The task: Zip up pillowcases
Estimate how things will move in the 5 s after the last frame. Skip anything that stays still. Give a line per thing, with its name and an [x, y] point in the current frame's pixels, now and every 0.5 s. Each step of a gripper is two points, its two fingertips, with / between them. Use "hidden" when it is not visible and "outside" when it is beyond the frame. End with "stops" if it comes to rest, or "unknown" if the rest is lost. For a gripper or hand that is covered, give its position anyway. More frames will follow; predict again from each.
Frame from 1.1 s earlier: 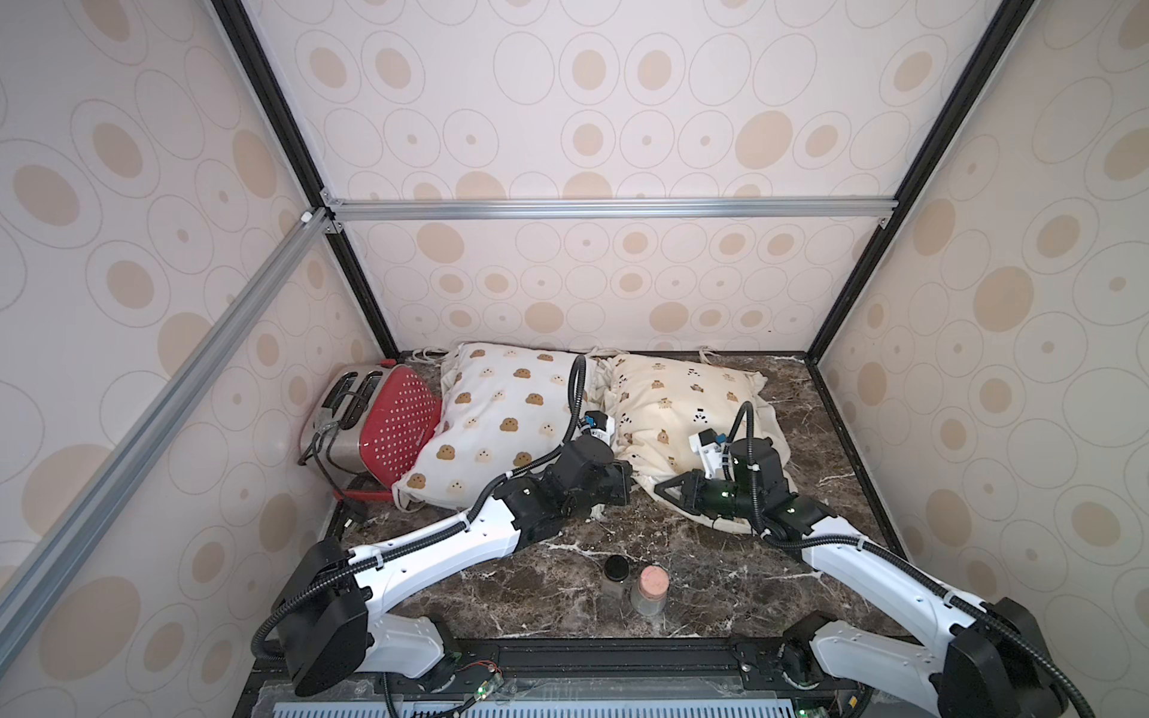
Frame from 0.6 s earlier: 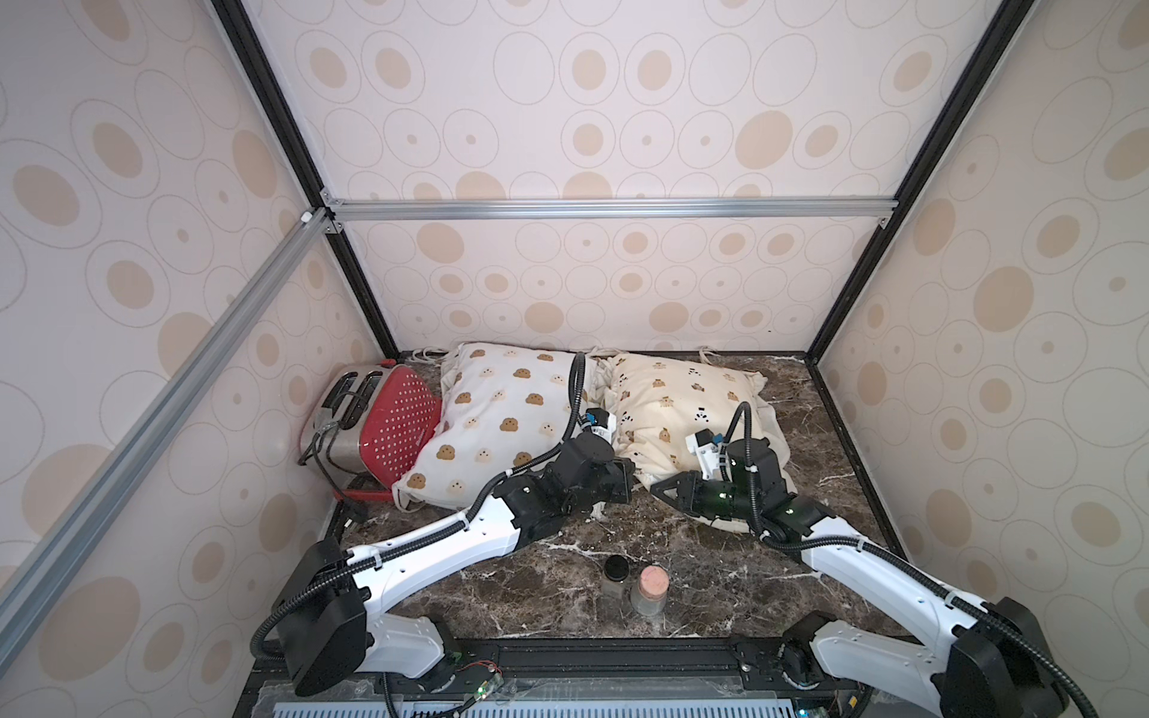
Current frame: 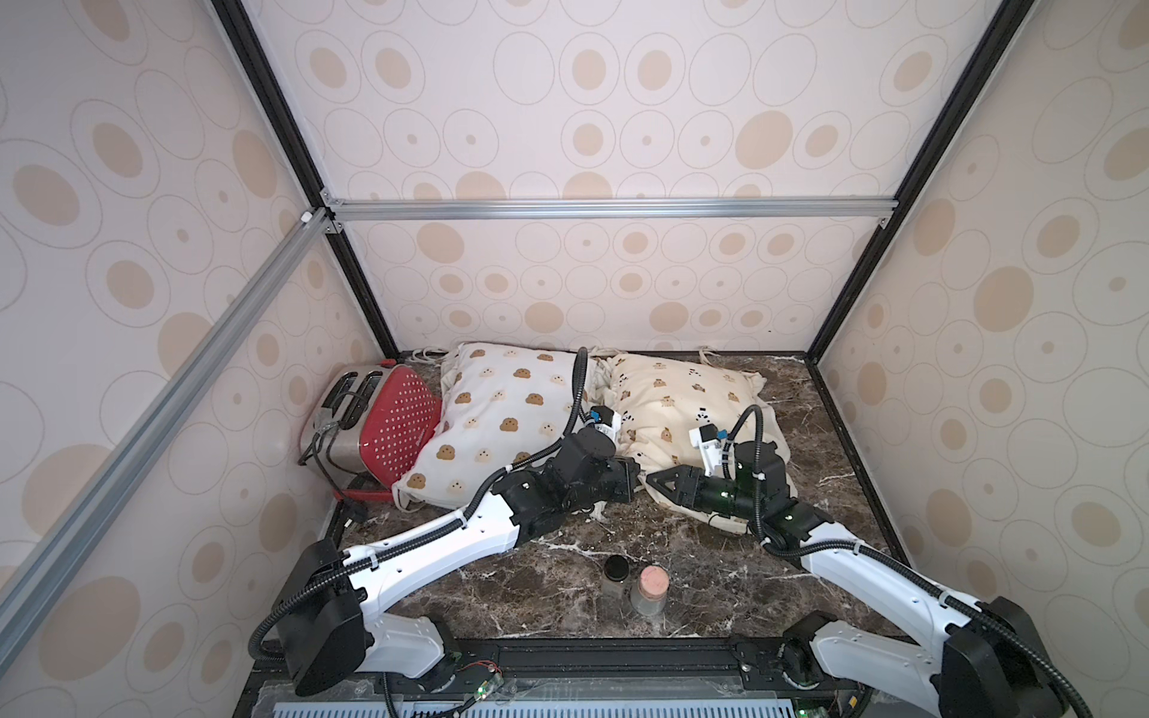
left gripper: [639, 474]/[639, 477] [643, 470]/[643, 473] [643, 467]/[643, 470] [644, 463]/[644, 467] [644, 461]/[644, 465] [644, 461]/[644, 465] [643, 461]/[643, 465] [642, 461]/[642, 465] [626, 459]/[626, 462] [614, 447]/[614, 451] [598, 431]/[598, 435]
right gripper: [646, 476]/[646, 481] [643, 470]/[643, 475] [644, 469]/[644, 474] [648, 467]/[648, 472] [648, 465]/[648, 471] [646, 470]/[646, 476] [644, 472]/[644, 477] [645, 473]/[645, 478] [654, 488]/[656, 493] [670, 511]/[671, 516] [693, 527]/[695, 530]

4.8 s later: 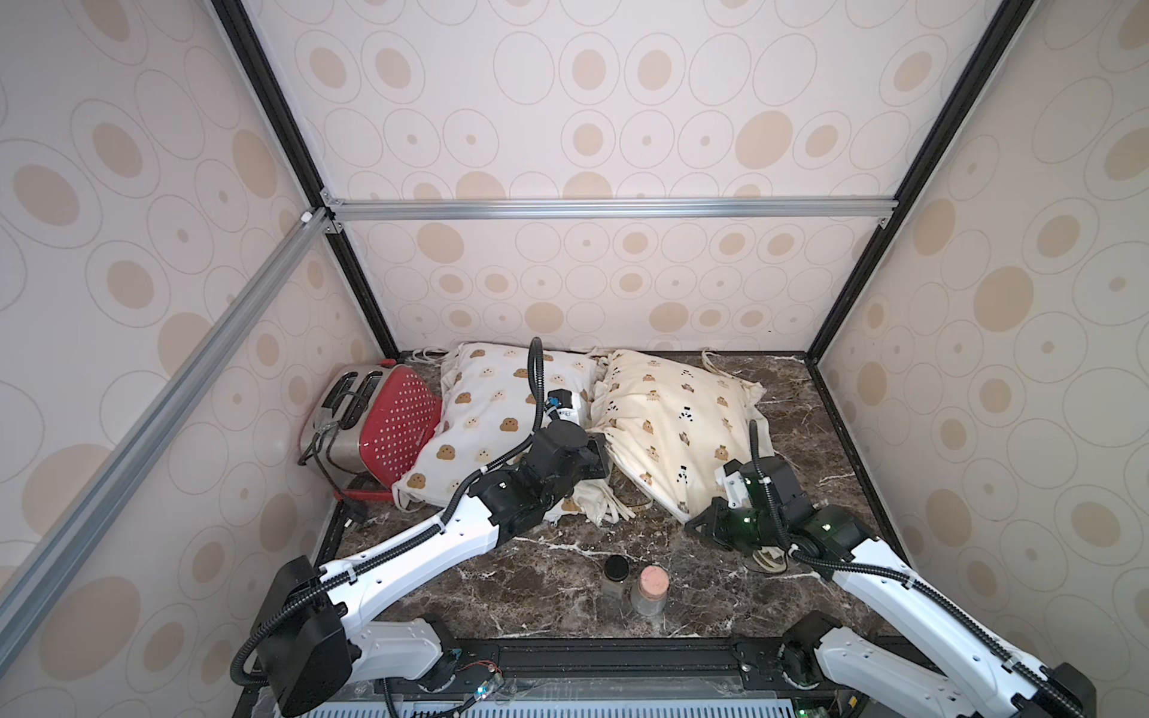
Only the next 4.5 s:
left gripper: [603, 436]/[603, 440] [587, 421]/[587, 425] [577, 414]/[577, 417] [597, 424]/[597, 428] [633, 446]/[634, 453] [631, 439]/[633, 457] [581, 443]/[589, 463] [464, 471]/[488, 477] [456, 460]/[479, 463] [449, 451]/[472, 451]
right gripper: [684, 524]/[686, 528] [712, 531]/[714, 535] [729, 535]/[731, 538] [749, 507]/[751, 511] [769, 468]/[771, 475] [772, 450]/[772, 464] [766, 445]/[765, 463] [743, 461]/[739, 481] [736, 455]/[733, 476] [731, 451]/[727, 472]

